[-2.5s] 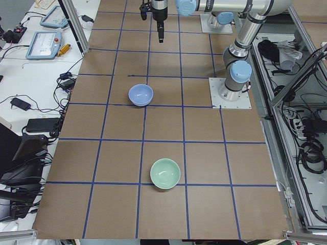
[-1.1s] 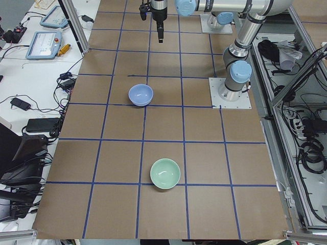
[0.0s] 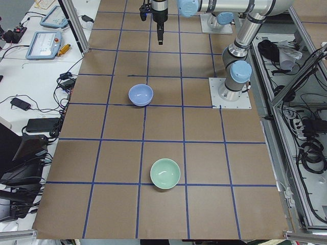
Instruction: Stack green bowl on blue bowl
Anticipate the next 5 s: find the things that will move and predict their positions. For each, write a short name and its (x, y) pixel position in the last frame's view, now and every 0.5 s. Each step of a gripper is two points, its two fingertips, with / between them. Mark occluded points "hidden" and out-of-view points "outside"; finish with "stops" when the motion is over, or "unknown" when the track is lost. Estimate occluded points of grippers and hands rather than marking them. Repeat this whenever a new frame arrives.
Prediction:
robot's left gripper: (161, 45)/(161, 35) (158, 58)/(161, 46) (159, 78)/(165, 66) (162, 101)/(172, 89) (166, 131)/(179, 120) (169, 155)/(184, 146) (166, 166)/(182, 160) (166, 173)/(182, 168) (169, 175)/(185, 170) stops

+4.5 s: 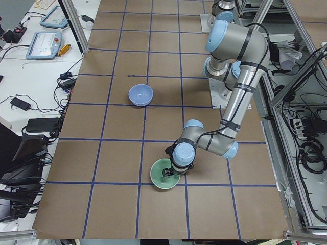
green bowl: (165, 174) (166, 175) (166, 177) (167, 177) (167, 178) (166, 178) (161, 168) (148, 146) (136, 123) (126, 94) (132, 89)
robot's left gripper: (169, 175)/(185, 170) (169, 176)/(185, 171) (177, 176)/(180, 175) (178, 175)/(180, 175) (178, 175)/(180, 175) (179, 175)/(180, 175) (177, 170)/(178, 170) (169, 154)/(170, 153) (150, 121)/(150, 121) (140, 92)/(141, 92) (144, 81)/(145, 81)

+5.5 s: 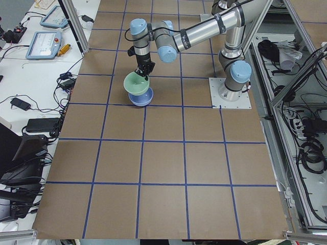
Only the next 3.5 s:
green bowl: (136, 84) (138, 87) (139, 90) (141, 92) stops
robot's left gripper: (147, 80)/(148, 80) (150, 85)/(151, 85) (149, 87)/(151, 86) (146, 85)/(154, 79) (143, 68)/(152, 60) (149, 47)/(152, 37) (154, 40)/(154, 30) (155, 42)/(155, 32)

